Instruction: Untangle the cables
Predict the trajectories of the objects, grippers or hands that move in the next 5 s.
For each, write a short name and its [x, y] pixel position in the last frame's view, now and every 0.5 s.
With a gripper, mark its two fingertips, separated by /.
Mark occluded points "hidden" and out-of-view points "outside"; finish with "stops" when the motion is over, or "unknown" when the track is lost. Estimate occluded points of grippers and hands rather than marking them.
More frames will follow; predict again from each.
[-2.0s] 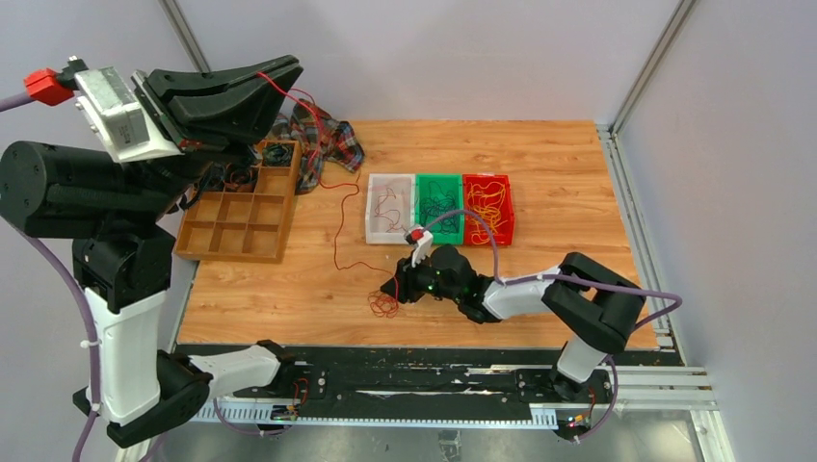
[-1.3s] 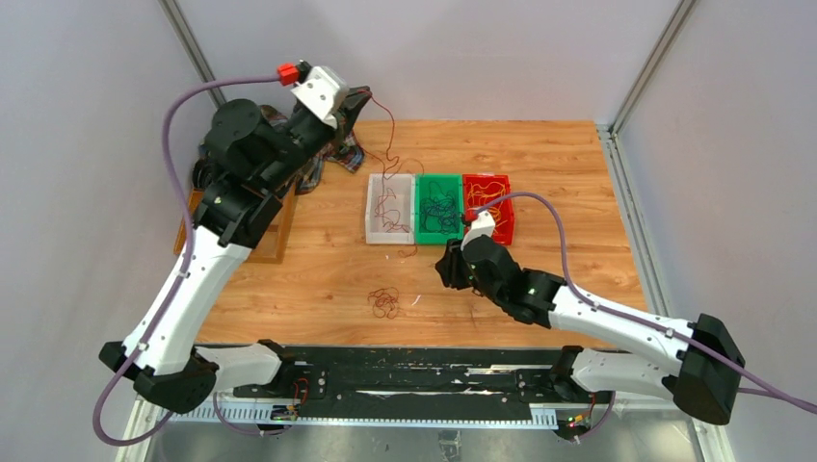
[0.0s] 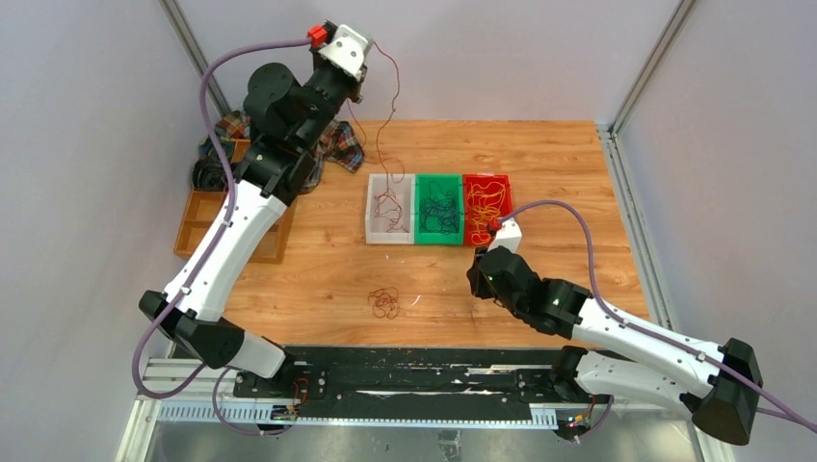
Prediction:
long red cable: [387, 151] [393, 171] [393, 188] [393, 197] [391, 203] [392, 204] [393, 205] [389, 207] [388, 208] [386, 206] [383, 203]
robot's left gripper: [369, 38]/[369, 38] [386, 72]/[386, 73] [396, 119]/[396, 119] [396, 150]/[396, 150] [381, 162]/[381, 162] [389, 174]/[389, 174] [418, 173]/[418, 173] [382, 184]/[382, 184] [384, 181]/[398, 194] [363, 153]/[384, 175] [315, 186]/[340, 203]
robot's right gripper: [469, 272]/[475, 271] [473, 277]/[478, 276] [474, 278]/[478, 277] [475, 284]/[481, 283] [481, 282]/[483, 281] [491, 276]/[493, 276] [507, 281]/[509, 280] [509, 277]/[513, 277] [502, 271]/[510, 271] [477, 268]/[496, 264] [393, 285]/[412, 272]

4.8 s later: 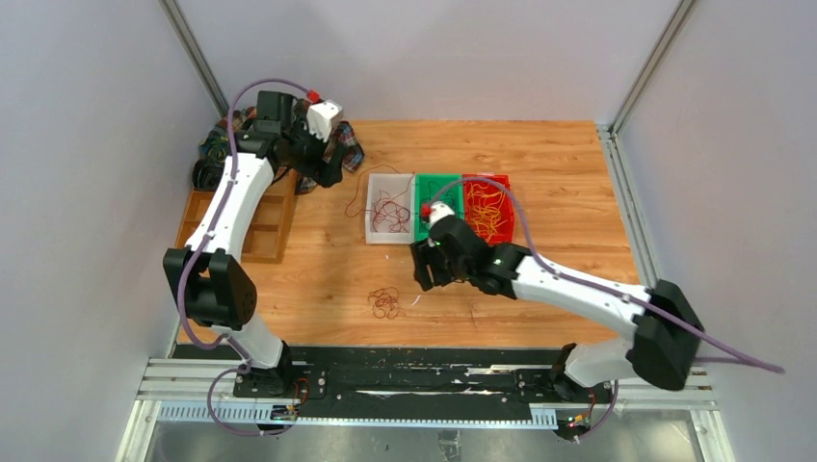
robot's left gripper: [316, 162]/[342, 179] [329, 209]/[348, 223] [349, 209]/[359, 222] [349, 207]/[349, 207] [380, 147]/[380, 147] [389, 165]/[389, 165] [410, 185]/[410, 185] [407, 224]/[407, 224] [388, 186]/[388, 186] [384, 181]/[384, 181] [375, 189]/[387, 197]
robot's right gripper: [416, 276]/[436, 266] [390, 285]/[409, 272] [409, 288]/[427, 279] [412, 285]/[424, 279] [418, 285]/[426, 281] [435, 280]/[441, 278] [452, 270]/[456, 269] [475, 228]/[479, 228] [456, 193]/[459, 193] [467, 202]/[469, 202] [470, 209]/[472, 209]

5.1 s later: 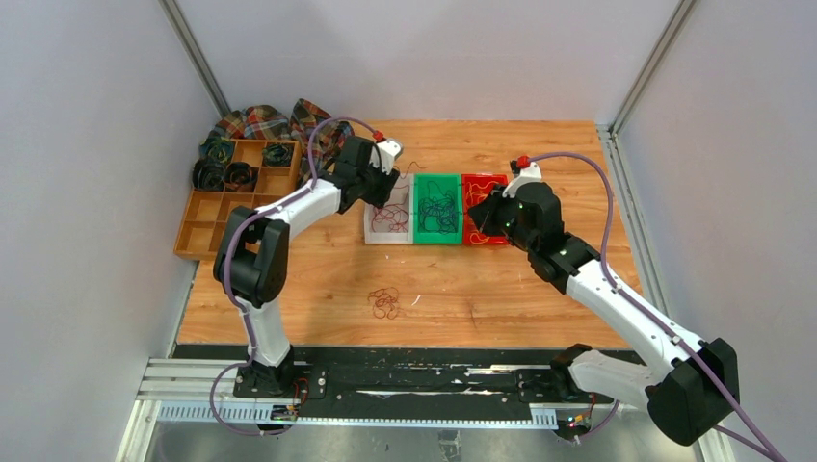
robot's left gripper: [375, 188]/[389, 197] [379, 162]/[400, 180] [391, 164]/[403, 183] [376, 159]/[390, 167] [386, 171]/[391, 173] [387, 169]/[388, 169] [384, 153]/[384, 153] [381, 196]/[382, 196] [376, 185]/[390, 195] [353, 148]/[380, 167] [262, 168]/[297, 178]
robot's right gripper: [470, 209]/[472, 209] [471, 210]/[473, 210] [473, 215]/[474, 215] [472, 217]/[474, 217] [474, 221]/[474, 221] [475, 223]/[475, 223] [475, 225]/[476, 225] [476, 227]/[477, 227] [475, 228]/[476, 228] [410, 255]/[432, 242] [377, 310]/[392, 291]

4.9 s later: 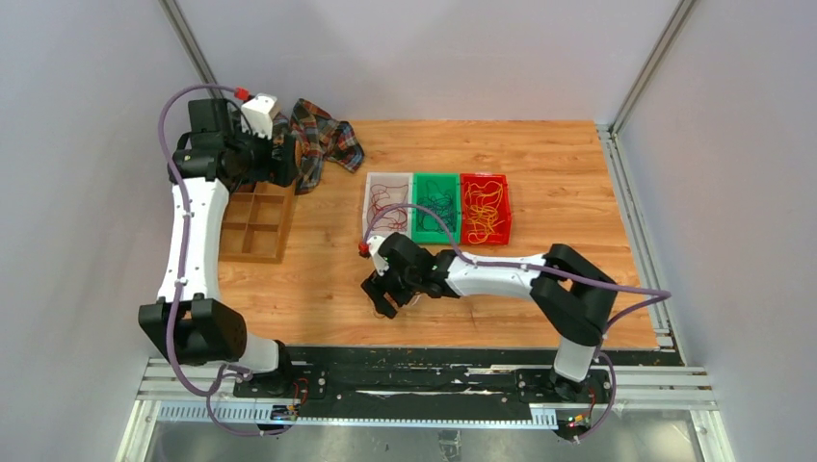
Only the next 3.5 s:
small red cable bundle: [384, 302] [377, 289] [385, 188] [387, 203] stops
robot's left gripper: [264, 162]/[299, 173] [257, 180]/[293, 190] [257, 184]/[293, 194] [257, 187]/[294, 195] [280, 221]/[312, 224] [290, 224]/[321, 229] [288, 228]/[321, 234] [285, 219]/[319, 224]
robot's right gripper: [377, 311]/[394, 289] [382, 286]/[383, 285] [390, 180]/[391, 179] [398, 178]/[426, 163] [511, 194]/[548, 193] [565, 222]/[601, 230] [550, 242]/[583, 247] [545, 236]/[579, 240]

